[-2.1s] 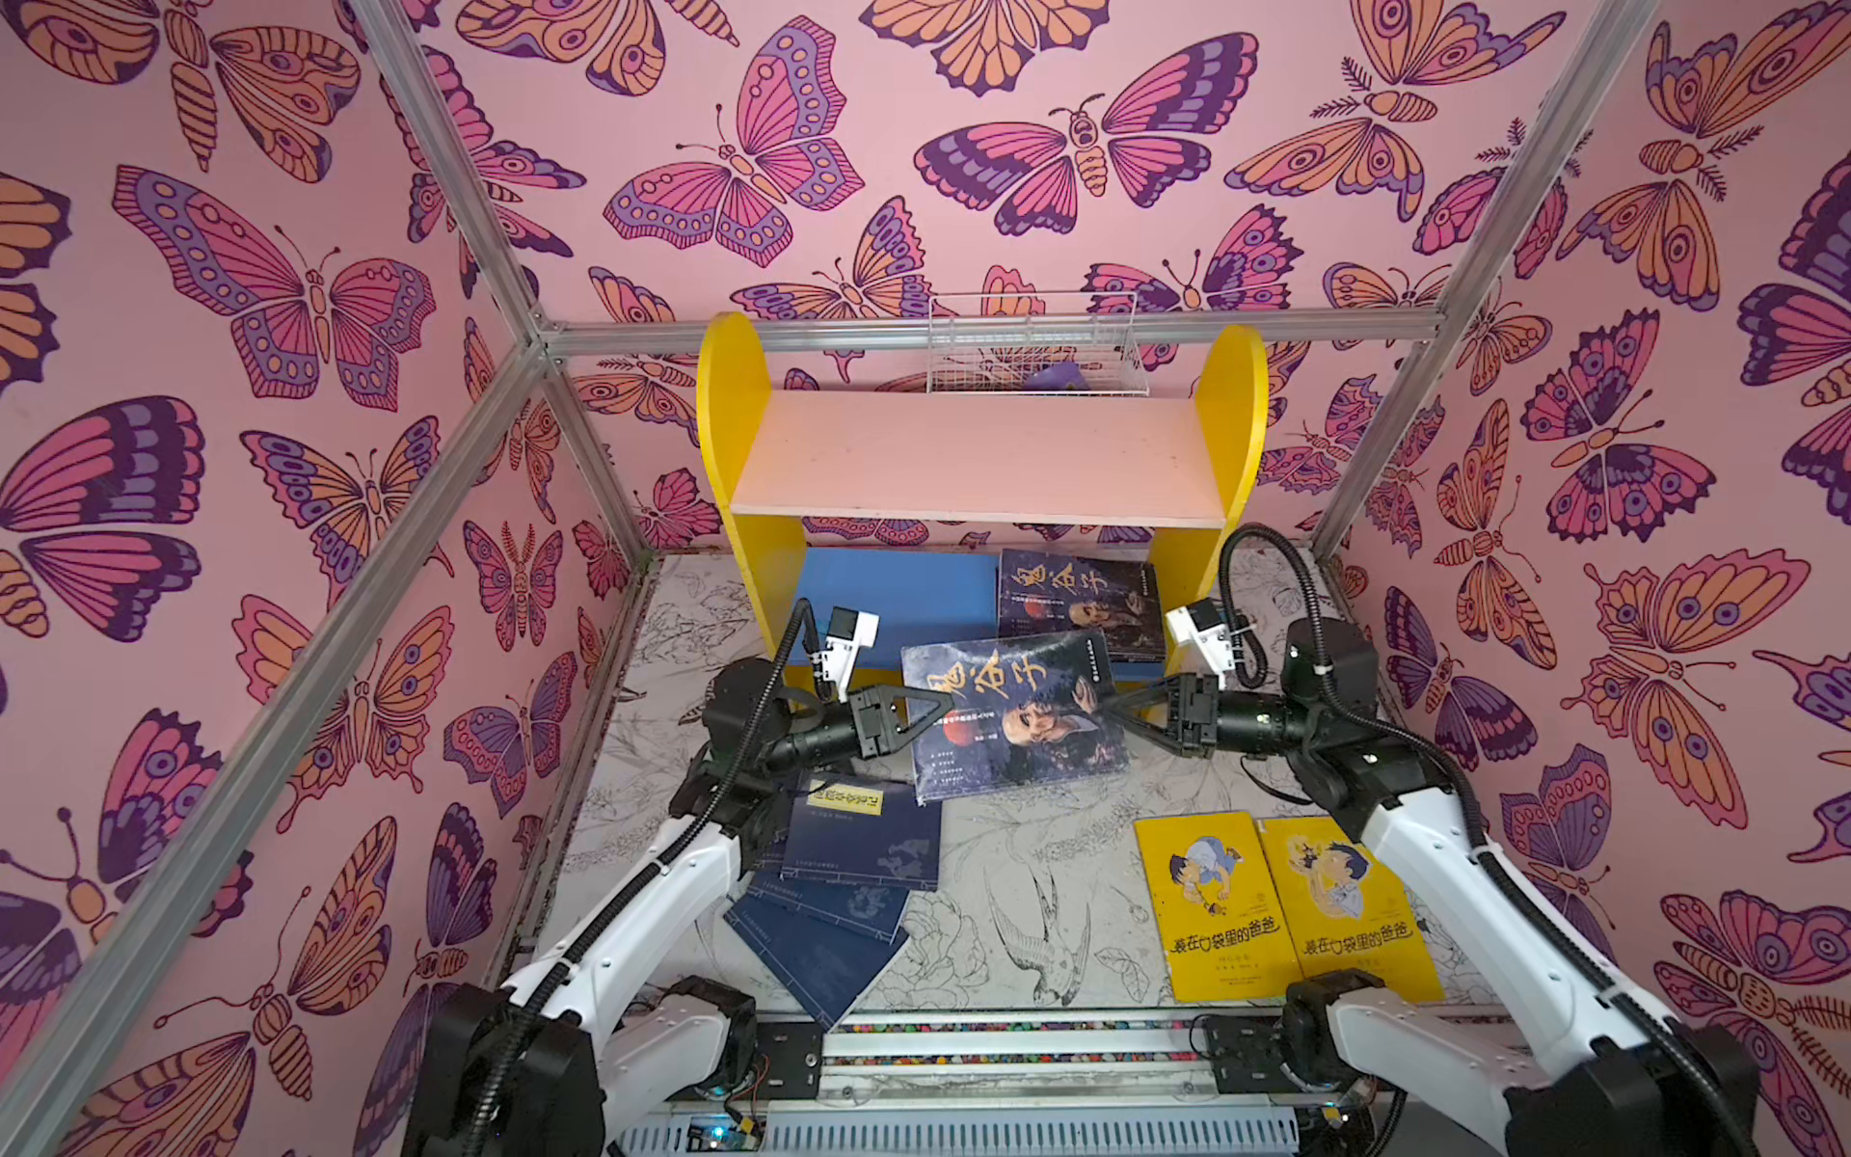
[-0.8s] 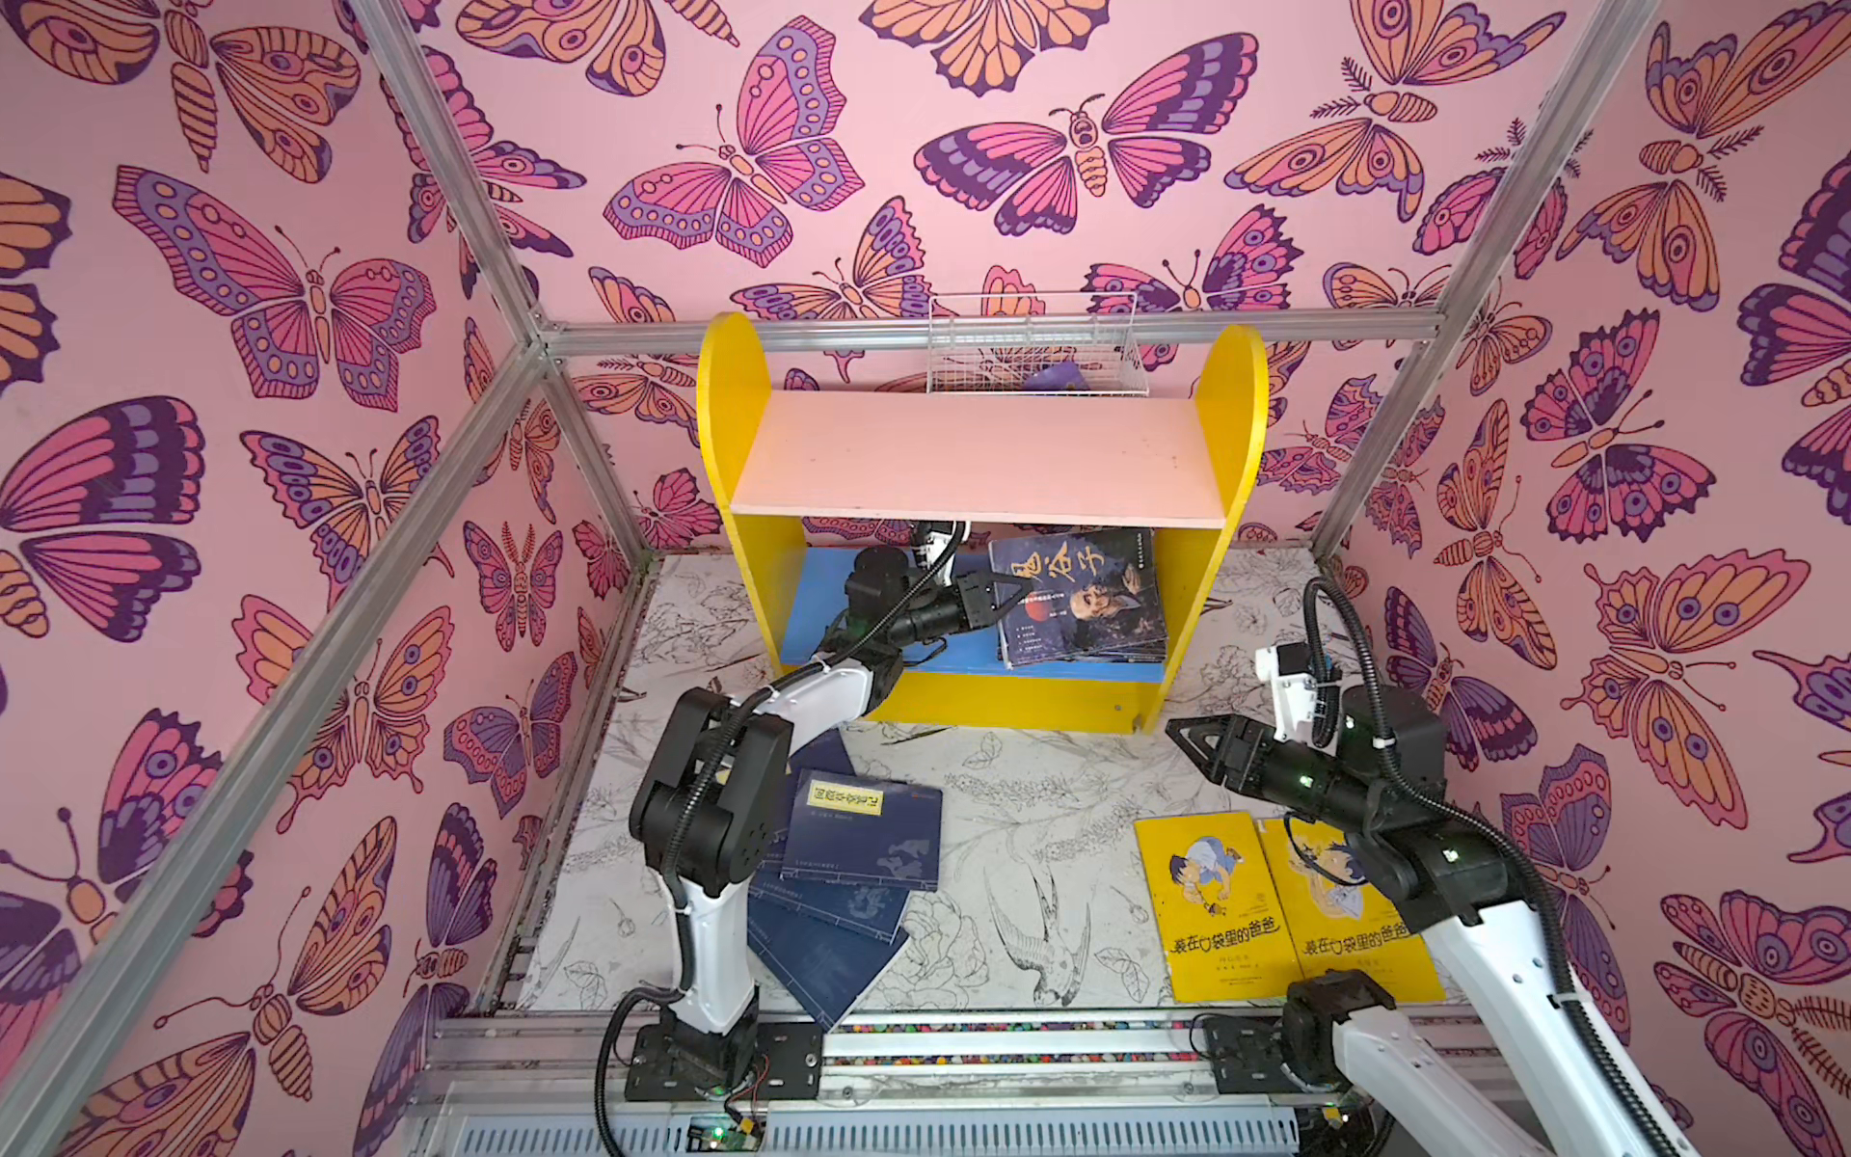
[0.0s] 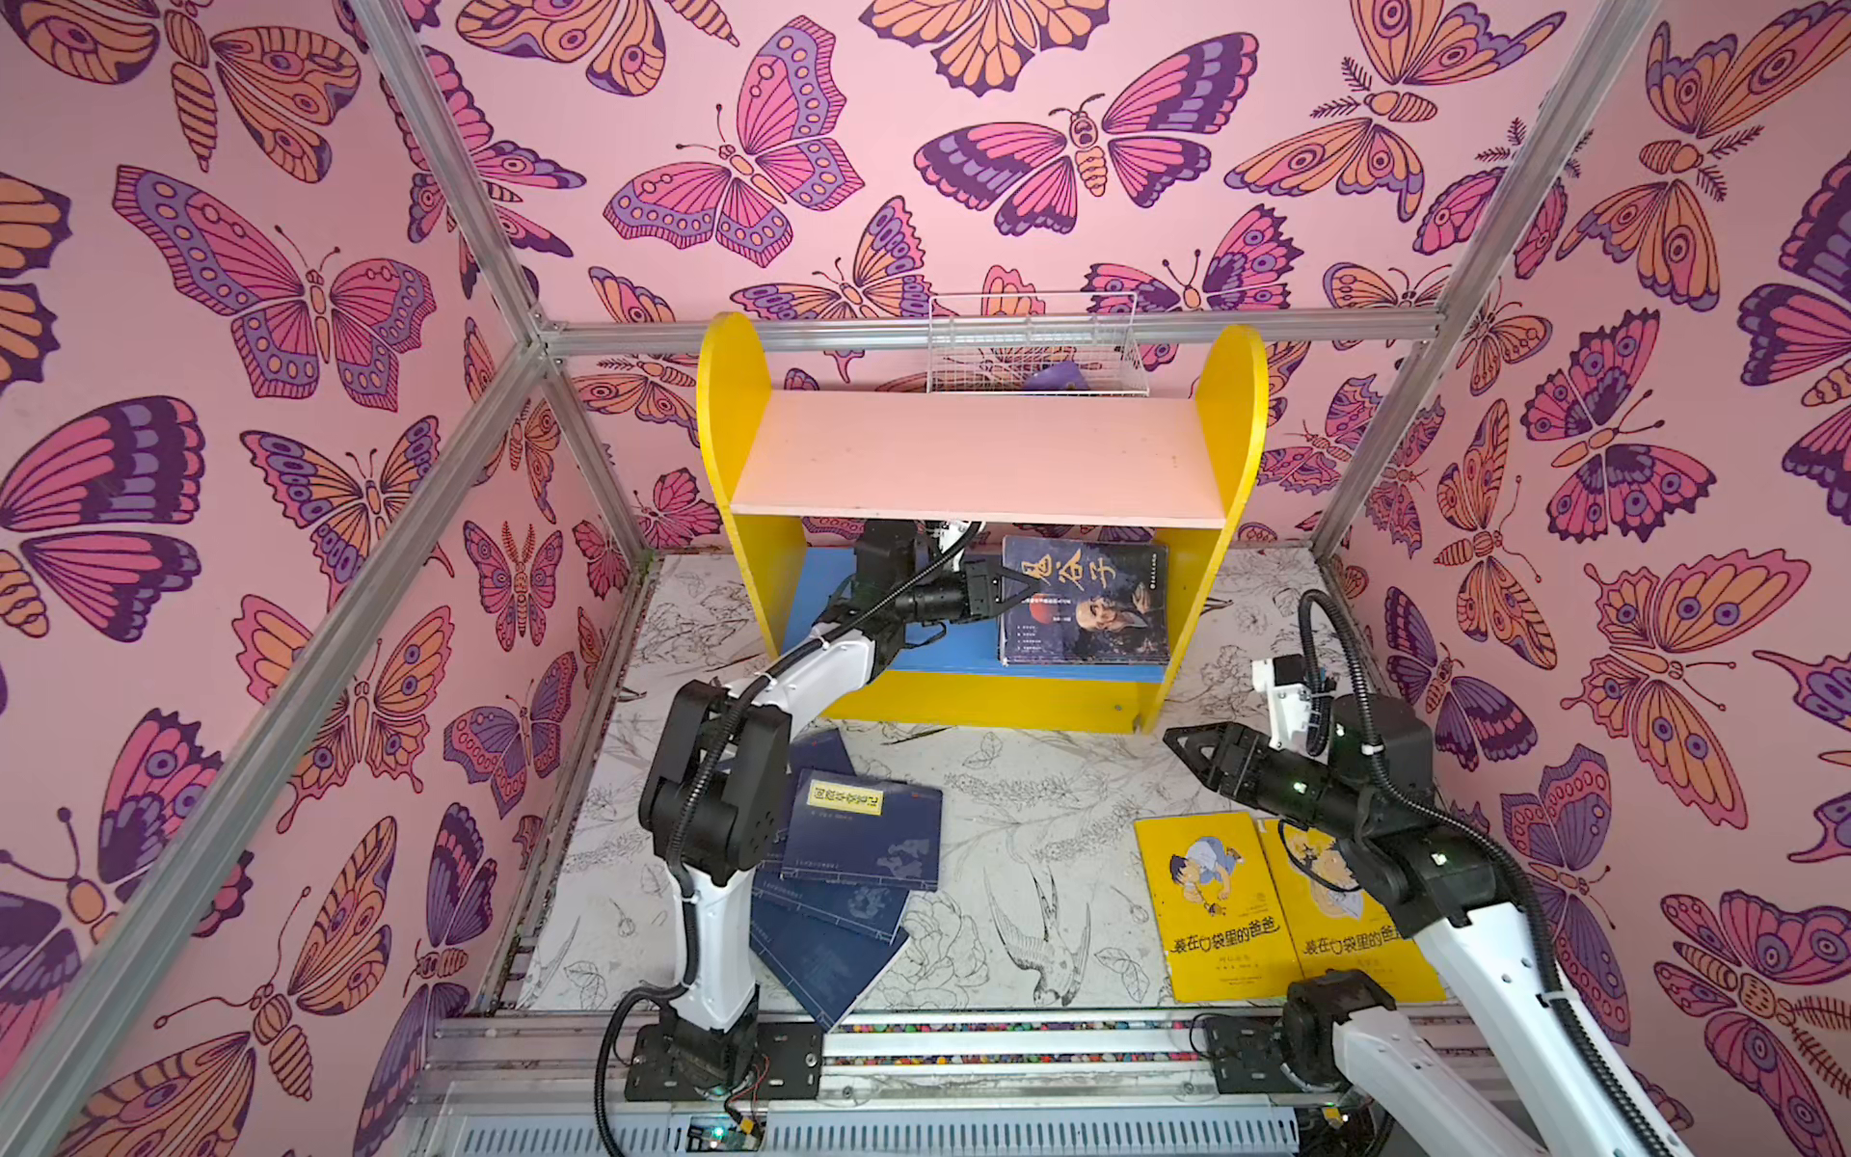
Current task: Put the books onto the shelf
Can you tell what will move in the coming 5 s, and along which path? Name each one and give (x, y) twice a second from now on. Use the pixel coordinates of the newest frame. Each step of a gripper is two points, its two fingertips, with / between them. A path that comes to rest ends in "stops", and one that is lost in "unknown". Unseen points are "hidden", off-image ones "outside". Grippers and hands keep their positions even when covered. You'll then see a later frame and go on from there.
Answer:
left gripper: (1044, 584)/(1035, 593) (1037, 568)/(1031, 580) (1028, 553)/(1023, 572) (1014, 596)/(1004, 626) (998, 654)/(983, 697) (1004, 650)/(990, 692) (1011, 646)/(997, 687) (987, 610)/(982, 648) (997, 592)/(994, 637) (987, 610)/(988, 657) (978, 674)/(976, 717)
right gripper: (1163, 729)/(1168, 743) (1163, 729)/(1168, 743) (1163, 729)/(1168, 743) (1164, 733)/(1170, 746) (1166, 738)/(1171, 749) (1167, 738)/(1173, 750) (1168, 738)/(1174, 752) (1168, 740)/(1174, 754) (1168, 743)/(1174, 757) (1193, 776)/(1198, 792) (1232, 834)/(1235, 857)

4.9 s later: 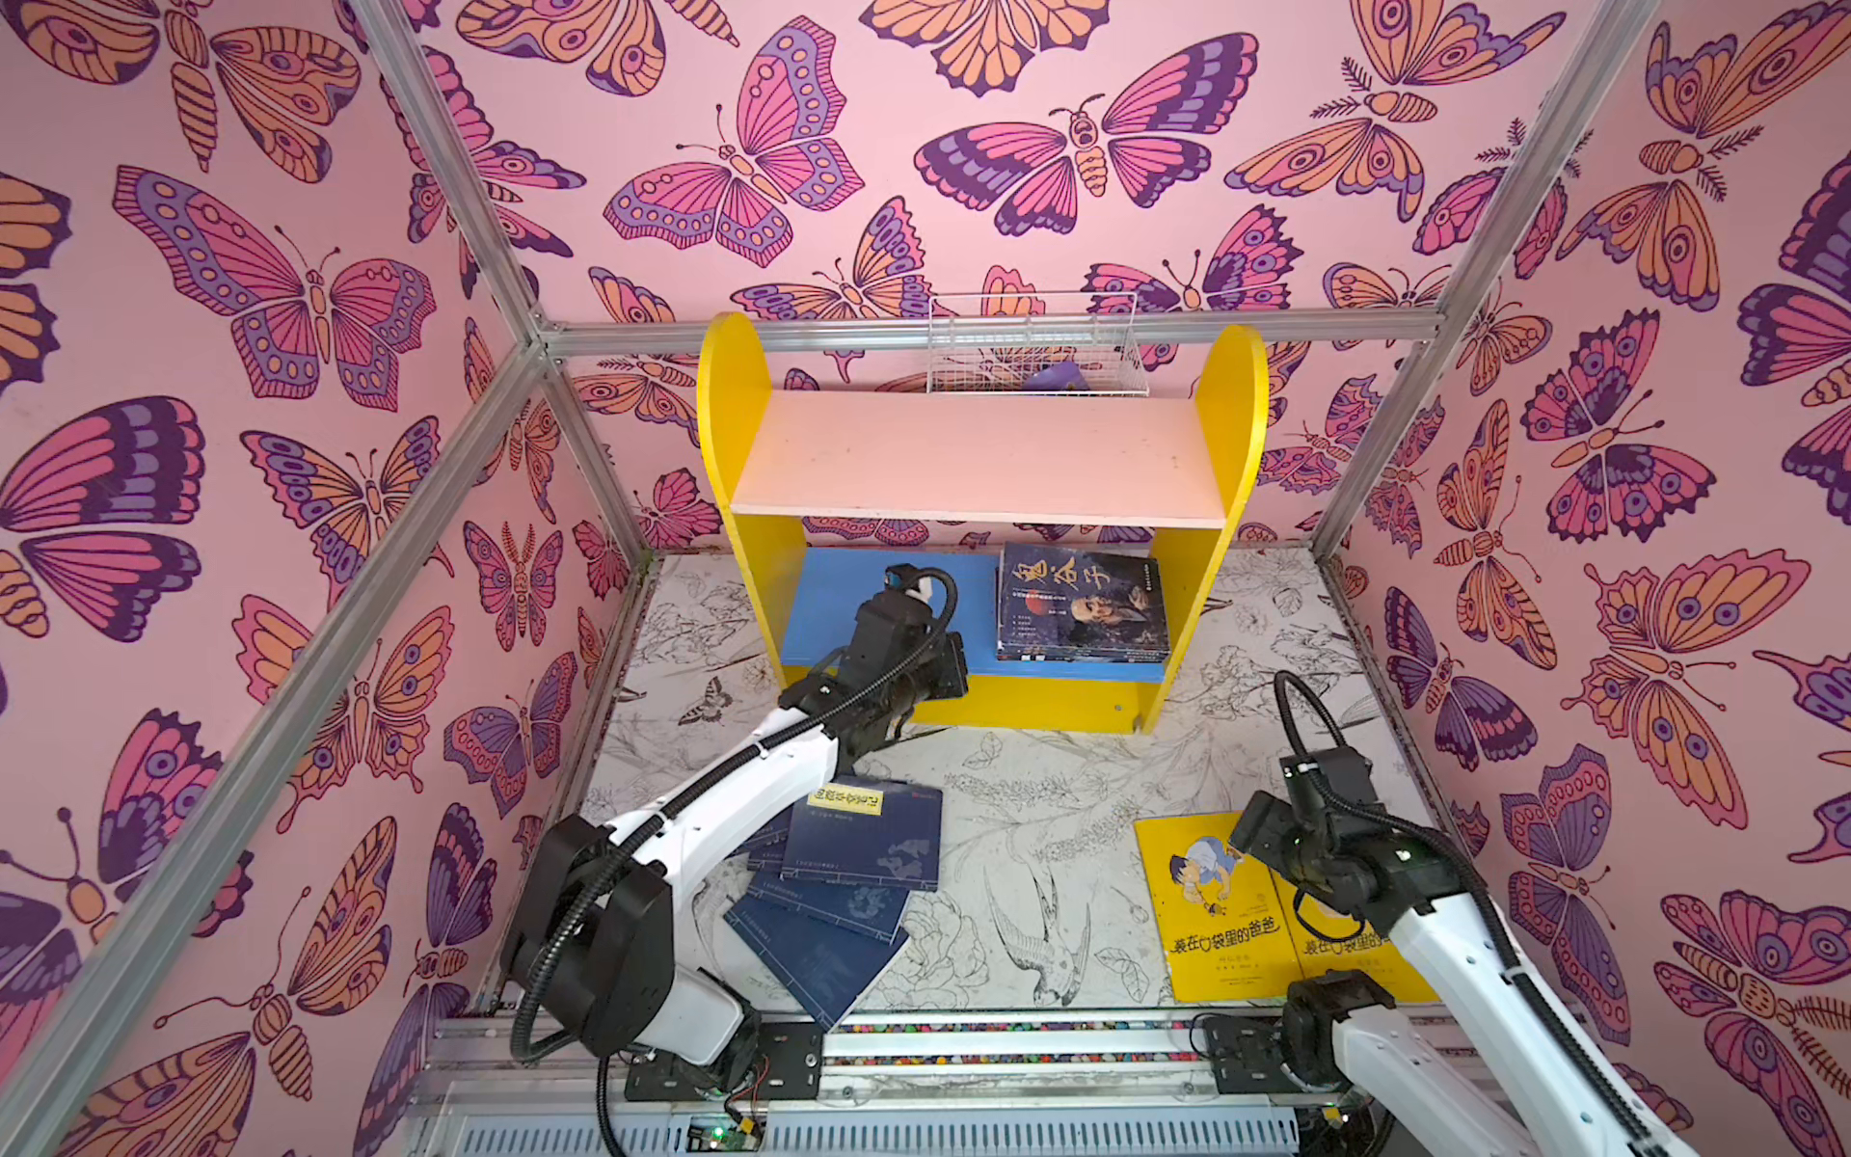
yellow cartoon book: (1218, 905) (1212, 905) (1093, 865) (1074, 865) (1065, 840) (1056, 812) (1049, 808) (1015, 739) (992, 641) stops
yellow cartoon book: (1348, 908) (1336, 905) (1246, 848) stops
left gripper: (963, 645)/(966, 691) (1038, 790)/(1015, 819) (1041, 813)/(1027, 833) (1036, 818)/(1022, 833) (1027, 799)/(1017, 815) (998, 754)/(991, 765) (1007, 760)/(999, 771) (980, 707)/(971, 720) (947, 632)/(939, 648) (941, 618)/(935, 635) (927, 619)/(919, 637)
right gripper: (1235, 827)/(1238, 850) (1221, 859)/(1223, 882) (1105, 824)/(1114, 845) (1093, 829)/(1104, 847) (1082, 801)/(1092, 817) (1080, 777)/(1088, 788) (1072, 771)/(1080, 782) (1090, 762)/(1098, 775) (1068, 763)/(1074, 776) (1028, 708)/(1034, 723) (1041, 697)/(1047, 711)

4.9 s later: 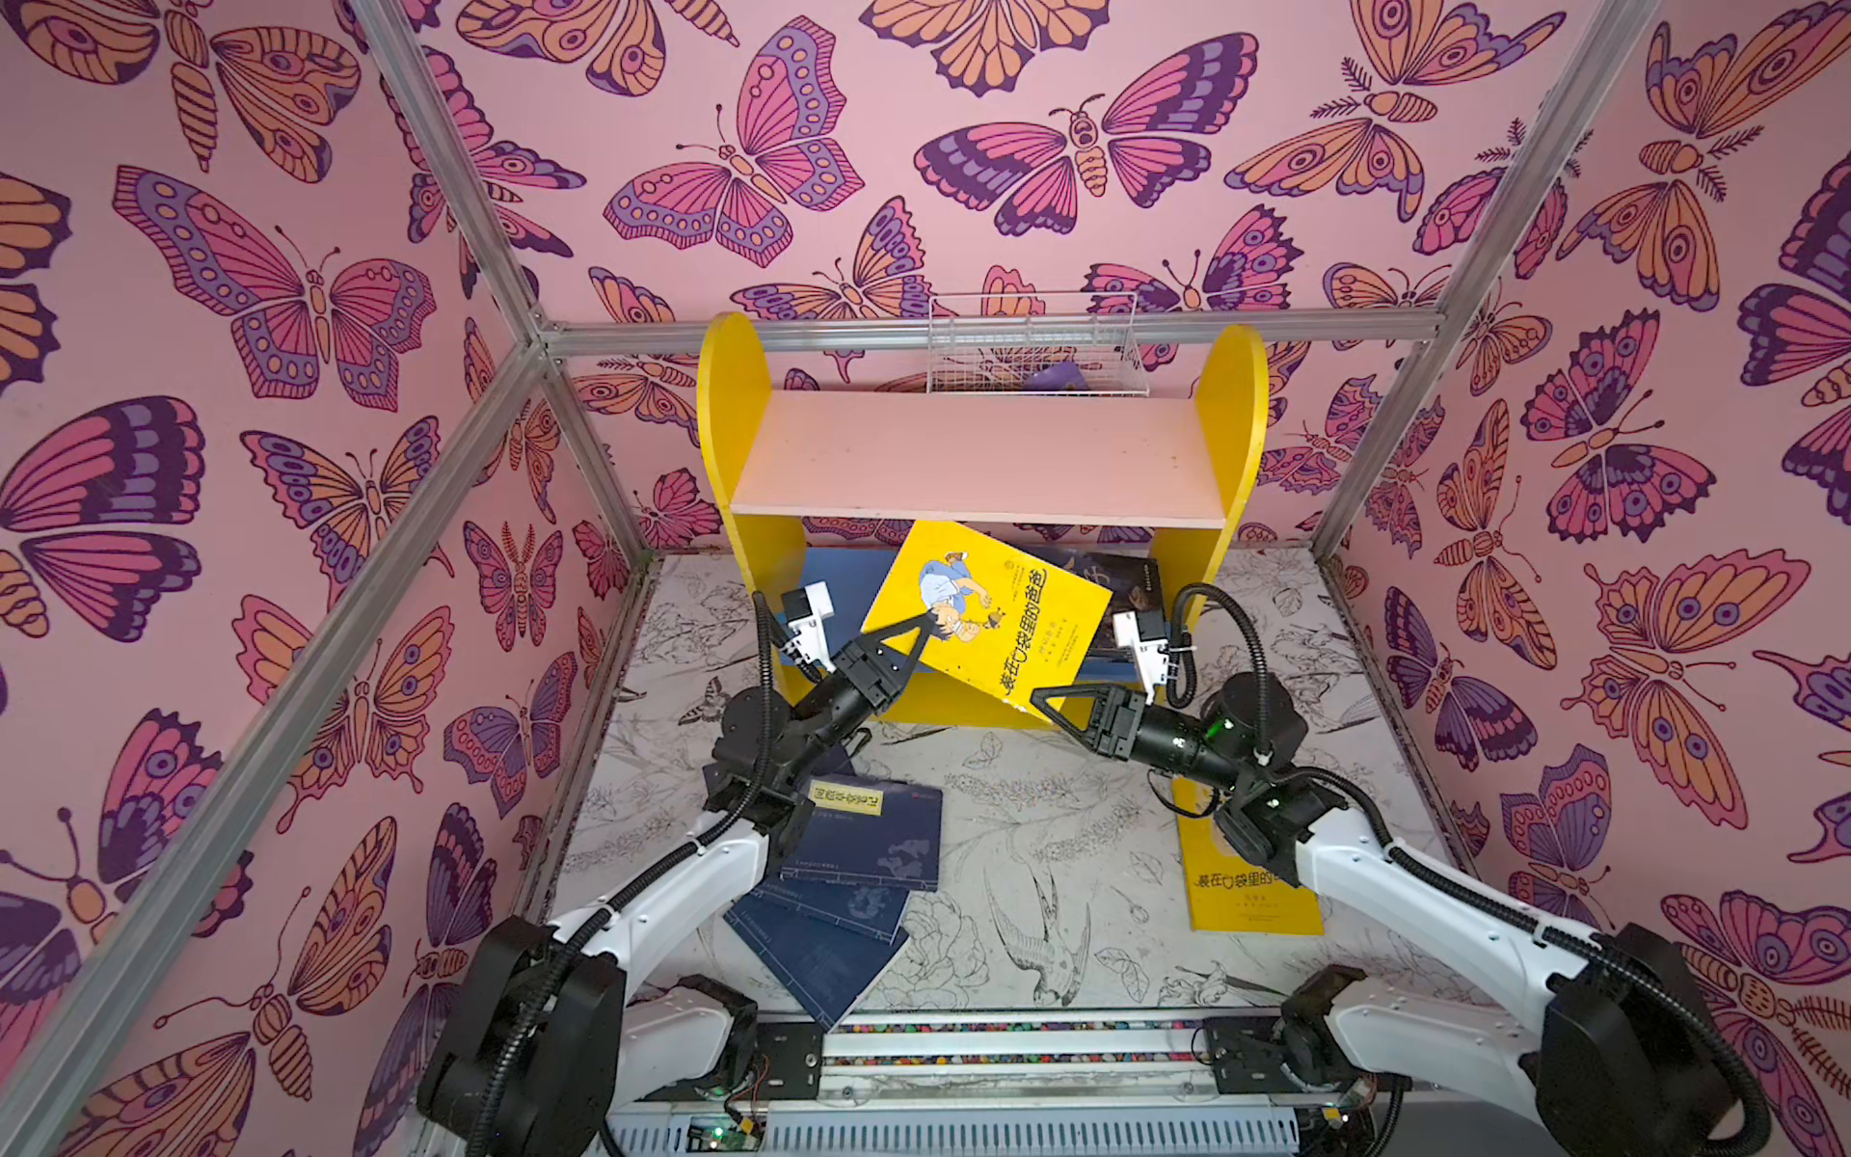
yellow cartoon book: (986, 619) (1006, 657) (1002, 661) (998, 628) (1044, 590) (1062, 588) (1077, 590) stops
left gripper: (934, 616)/(928, 631) (905, 628)/(894, 654) (917, 651)/(909, 667) (928, 633)/(923, 648) (983, 590)/(974, 602) (1010, 584)/(1001, 597) (1035, 580)/(1026, 594) (1039, 585)/(1030, 604) (1023, 597)/(1014, 625) (998, 610)/(996, 650) (1013, 688)/(1004, 736)
right gripper: (1032, 691)/(1038, 706) (1064, 714)/(1073, 726) (1064, 714)/(1073, 726) (1102, 668)/(1105, 686) (1162, 671)/(1167, 686) (1169, 676)/(1175, 690) (1173, 680)/(1178, 695) (1177, 690)/(1184, 705) (1182, 705)/(1190, 721) (1196, 721)/(1205, 741) (1252, 790)/(1261, 813)

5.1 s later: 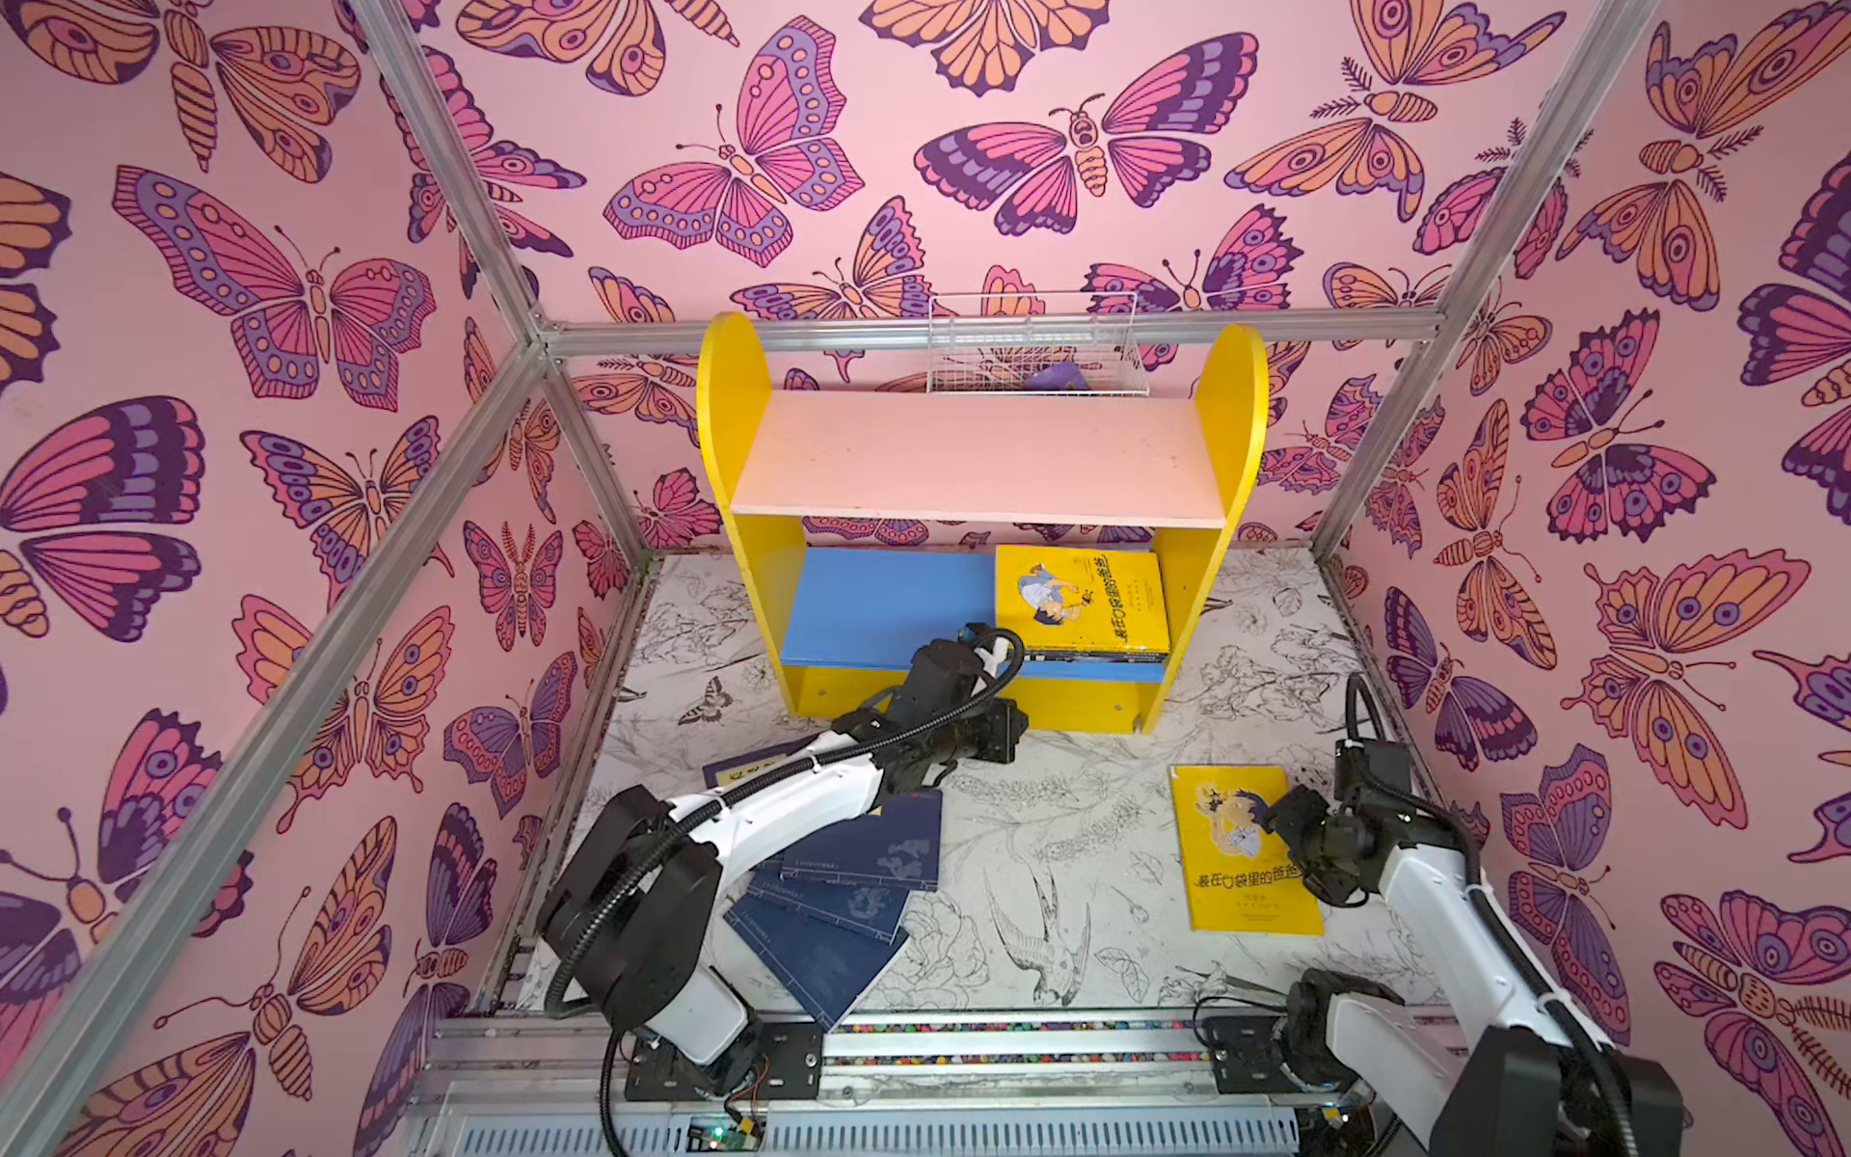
yellow cartoon book: (1246, 848) (1222, 839) (1221, 839) (1186, 839) (1131, 839) (1119, 830) (1114, 817) (1077, 786) (1044, 776) (1014, 750) (988, 702)
left gripper: (1024, 712)/(1009, 761) (1067, 798)/(1047, 823) (1097, 818)/(1080, 841) (1102, 821)/(1084, 844) (1100, 816)/(1083, 836) (1085, 812)/(1068, 832) (1063, 813)/(1049, 829) (1012, 767)/(1002, 780) (1000, 738)/(992, 750) (975, 703)/(969, 717) (944, 666)/(938, 682)
right gripper: (1267, 810)/(1276, 833) (1186, 799)/(1197, 817) (1234, 798)/(1246, 818) (1206, 801)/(1220, 819) (1156, 828)/(1170, 845) (1141, 823)/(1154, 837) (1132, 800)/(1141, 814) (1097, 771)/(1106, 783) (1075, 771)/(1084, 784) (1080, 777)/(1089, 791) (1050, 753)/(1059, 766)

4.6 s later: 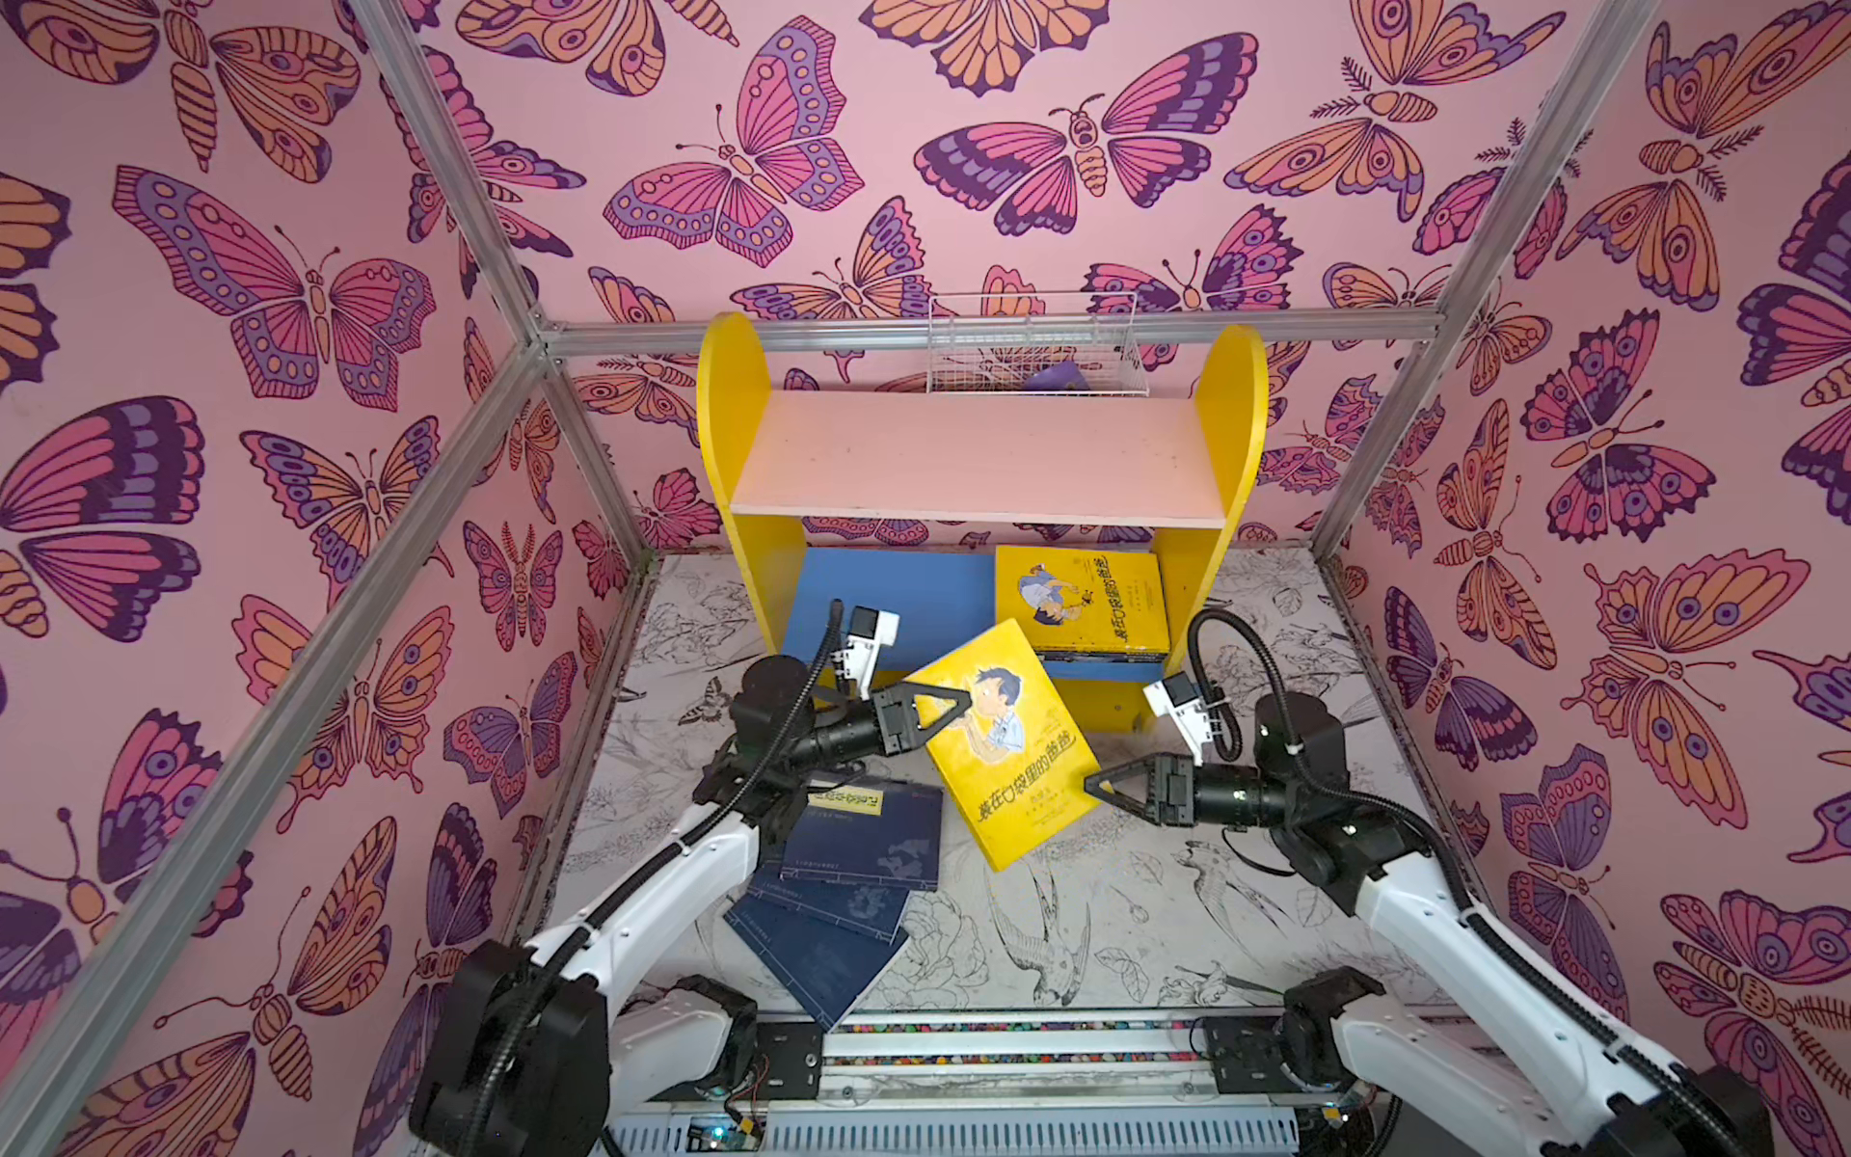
yellow cartoon book: (1006, 743) (981, 687) (972, 651) (987, 643) (994, 692) (997, 697) (1010, 685) (1006, 673) (1009, 638) (1052, 588) (1081, 583)
left gripper: (969, 694)/(963, 709) (935, 656)/(929, 673) (906, 633)/(900, 651) (885, 631)/(879, 651) (907, 643)/(896, 663) (916, 660)/(907, 675) (919, 679)/(911, 691) (924, 683)/(918, 697) (939, 658)/(933, 669) (997, 604)/(989, 619) (1027, 591)/(1018, 606)
right gripper: (1082, 778)/(1090, 793) (1038, 744)/(1047, 756) (1020, 711)/(1028, 723) (1039, 681)/(1045, 692) (1056, 712)/(1065, 724) (1064, 712)/(1070, 726) (1076, 702)/(1082, 717) (1074, 689)/(1082, 701) (1109, 653)/(1115, 668) (1189, 652)/(1197, 670) (1190, 661)/(1199, 678)

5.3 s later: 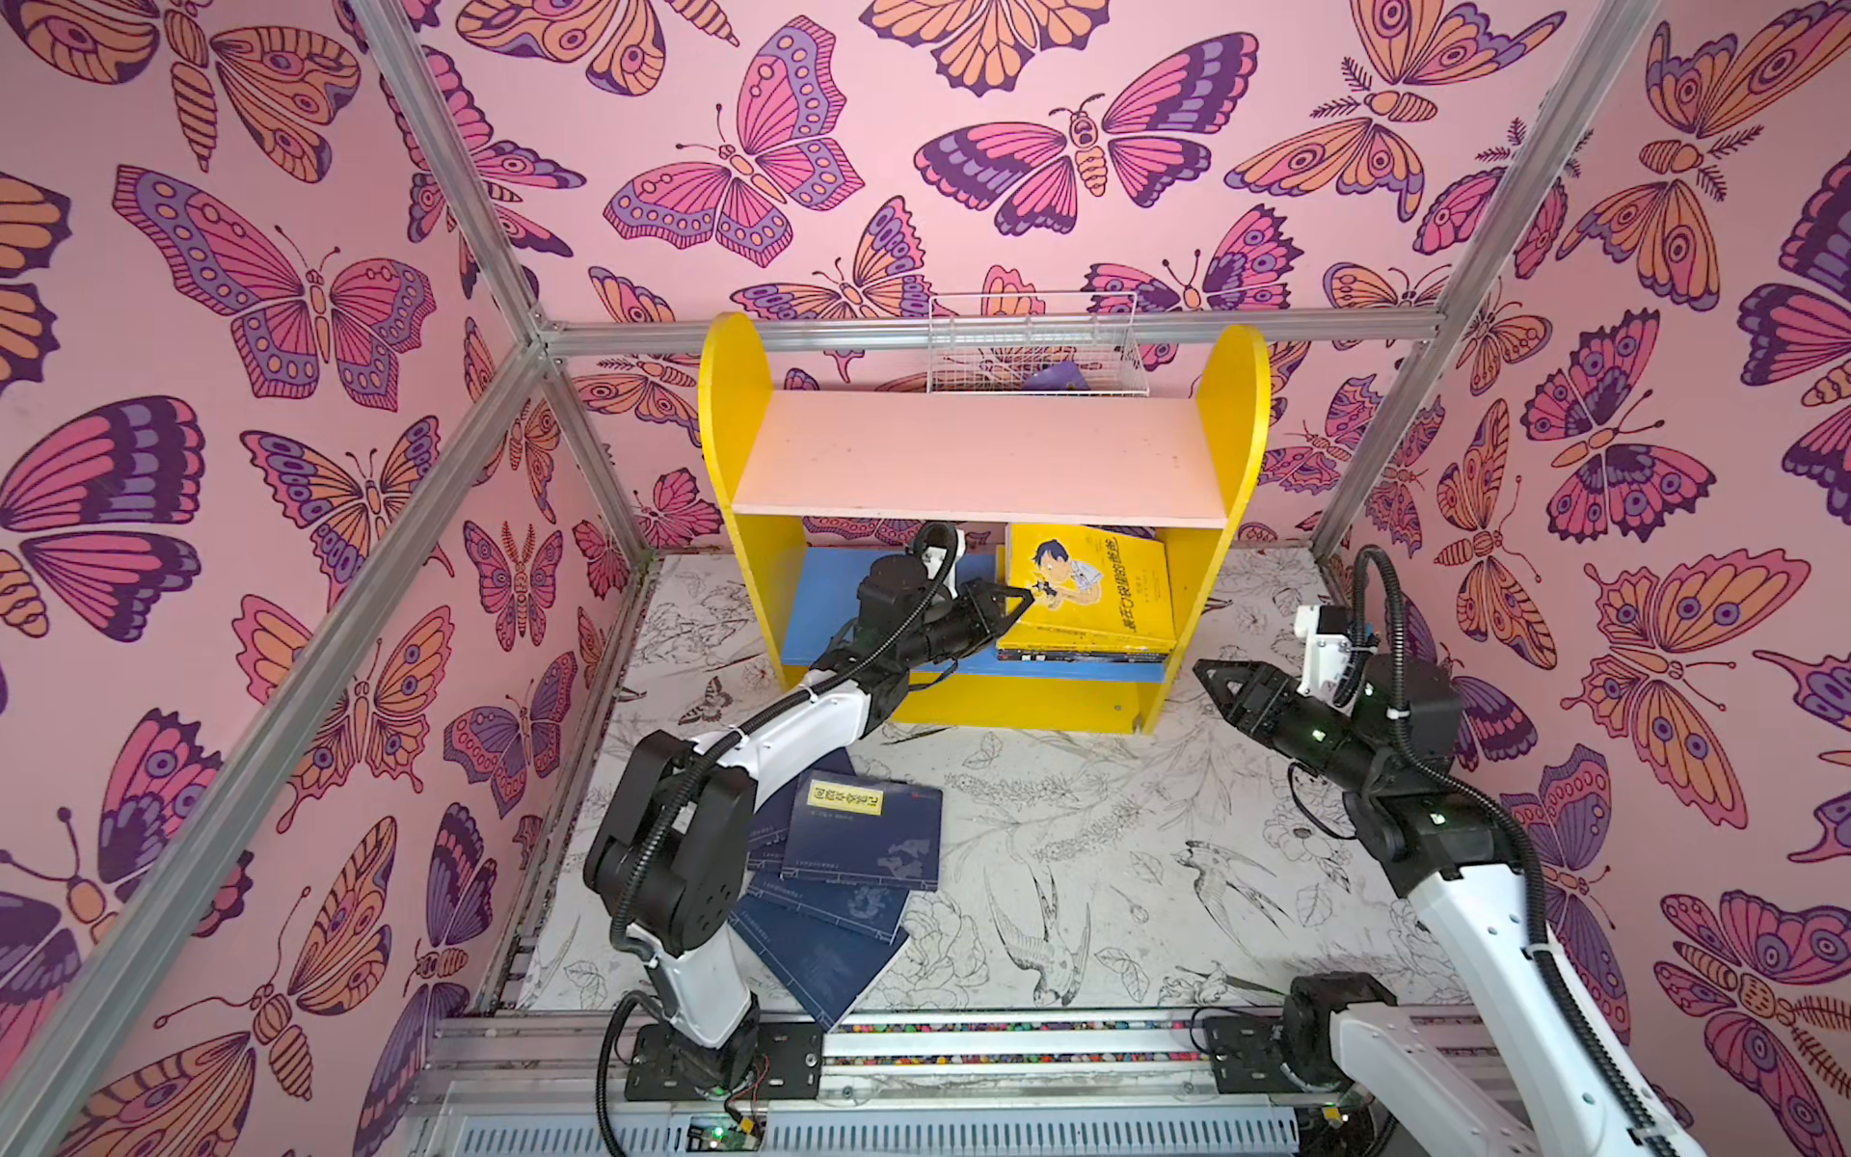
left gripper: (1035, 593)/(1027, 607) (1047, 578)/(1038, 596) (993, 578)/(995, 609) (913, 705)/(919, 748) (833, 806)/(814, 839) stops
right gripper: (1192, 662)/(1200, 680) (1192, 671)/(1197, 688) (1192, 682)/(1197, 699) (1070, 747)/(1078, 768) (970, 844)/(981, 867) (975, 738)/(991, 764) (1003, 697)/(1020, 723) (1020, 680)/(1038, 708) (1026, 669)/(1044, 698) (1037, 653)/(1054, 682) (1036, 651)/(1053, 680)

